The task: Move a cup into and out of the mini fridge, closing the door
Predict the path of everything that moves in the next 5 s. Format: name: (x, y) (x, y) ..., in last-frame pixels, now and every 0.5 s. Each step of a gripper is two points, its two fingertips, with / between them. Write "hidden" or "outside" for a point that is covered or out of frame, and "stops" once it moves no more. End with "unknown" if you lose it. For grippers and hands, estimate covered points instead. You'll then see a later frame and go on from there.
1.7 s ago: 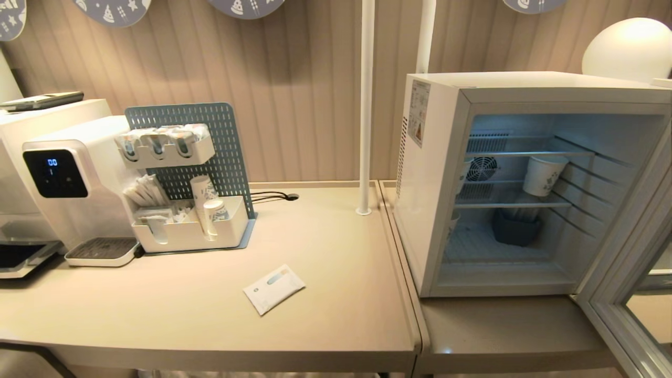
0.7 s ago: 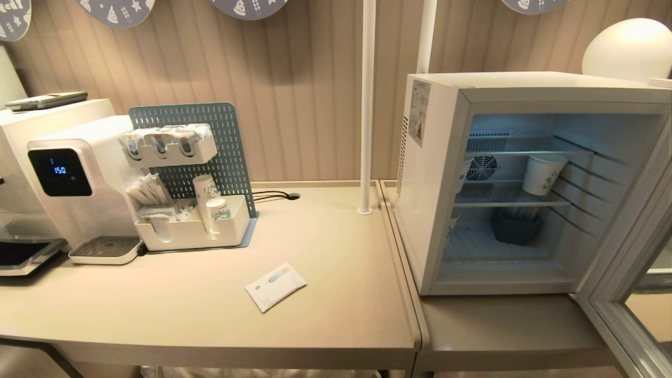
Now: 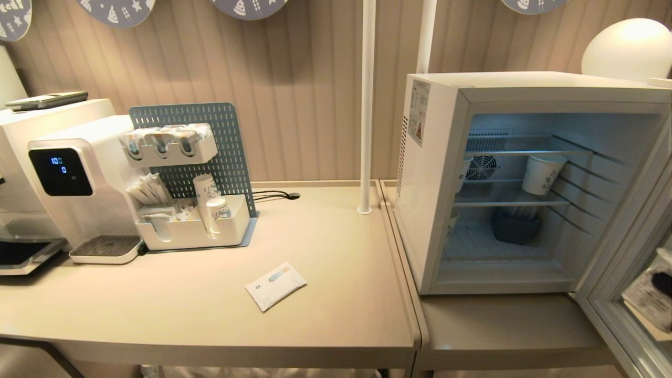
small white yogurt cup: (654, 294) (568, 244) (521, 237) (510, 243) (503, 244) hidden hidden (511, 240) (506, 238) (500, 240) (496, 249)
robot's right gripper: (649, 279)/outside (544, 231)/(572, 232) (515, 234)/(544, 234) (494, 254)/(520, 254) (495, 254)/(518, 253) (493, 253)/(507, 253) (495, 254)/(509, 253) (503, 251)/(519, 250) (503, 250)/(519, 250) (489, 248)/(504, 249) (482, 257)/(497, 258)

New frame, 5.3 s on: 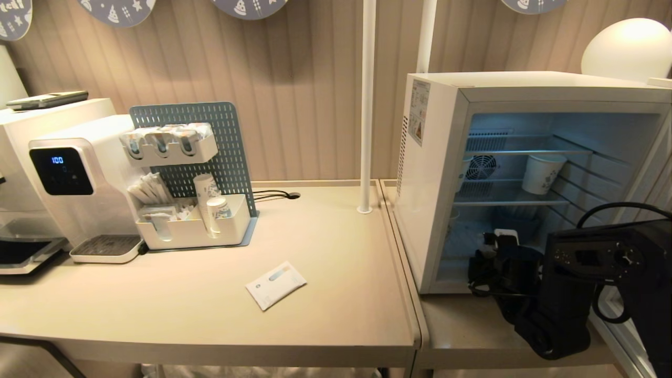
small white yogurt cup: (495, 252) (495, 252) (495, 252) (495, 252) (495, 252) (494, 252) (493, 253) (492, 253) (492, 253) (486, 245) (475, 231)
mini fridge door with glass window: (647, 269) (647, 269) (647, 269) (647, 269) (647, 269) (647, 269) (647, 269) (647, 267) (650, 259) (650, 242) (648, 219)
robot's right gripper: (482, 259)/(496, 260) (482, 261)/(496, 262) (477, 262)/(507, 263) (472, 267)/(514, 268) (488, 271)/(541, 274) (542, 266)/(581, 268) outside outside outside outside outside

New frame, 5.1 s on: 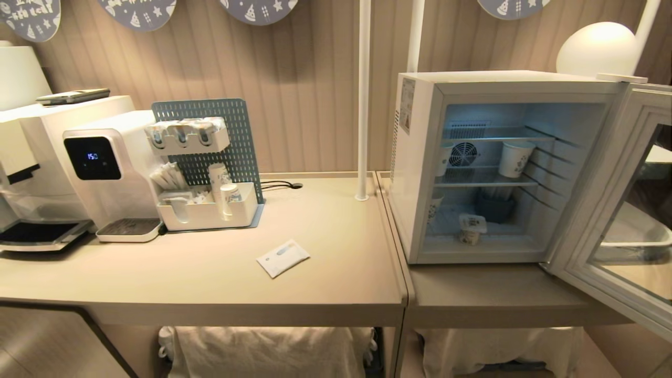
small white yogurt cup: (472, 228) (460, 218) (438, 216) (405, 216) (369, 218) (336, 219) (311, 219) stops
mini fridge door with glass window: (648, 213) (631, 204) (611, 204) (584, 206) (550, 207) (514, 212) (488, 214) stops
robot's right gripper: outside outside outside outside outside outside outside outside outside (620, 222)/(621, 223) (595, 236)/(595, 236)

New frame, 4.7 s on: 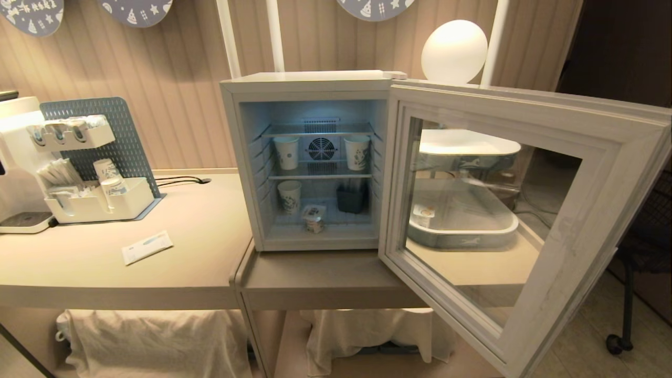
mini fridge door with glass window: (491, 213) (485, 216) (457, 223) (427, 228) (378, 215) (329, 202) (313, 186) (314, 175) stops
robot's right gripper: (611, 230)/(611, 231) (590, 241)/(589, 242) (561, 261)/(560, 261) (463, 191)/(464, 192) (386, 156)/(387, 157) (329, 157)/(330, 157) (323, 164)/(324, 163) (348, 176)/(349, 176) (372, 166)/(373, 165) (539, 102)/(540, 102) outside

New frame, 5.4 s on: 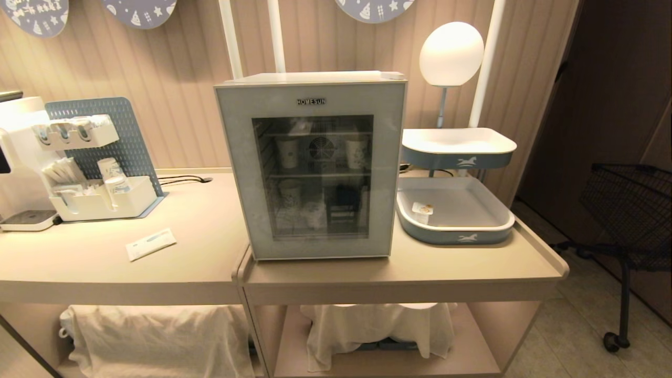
small white yogurt cup: (314, 216) (314, 216) (314, 216) (314, 216) (342, 216) (356, 225) (358, 240) stops
mini fridge door with glass window: (314, 172) (314, 172) (314, 172) (314, 172) (351, 172) (371, 180) (377, 193) stops
robot's left gripper: outside outside outside outside outside outside outside outside outside outside (123, 86)/(124, 85)

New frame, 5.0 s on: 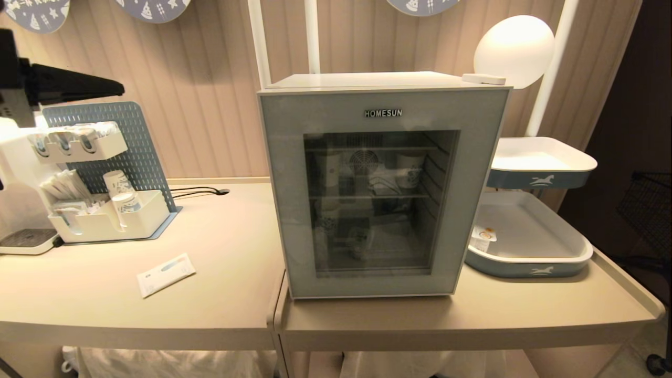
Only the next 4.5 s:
mini fridge door with glass window: (379, 196) (379, 196) (379, 196) (379, 196) (379, 196) (379, 196) (379, 198) (380, 205) stops
robot's left gripper: (123, 86)/(124, 85) (215, 159)/(215, 158) (244, 188)/(253, 190) (261, 202)/(265, 210) (270, 216)/(272, 240) (279, 217)/(280, 242) (286, 220)/(287, 244) (273, 230)/(270, 262) (231, 234)/(226, 268) (236, 218)/(239, 221)

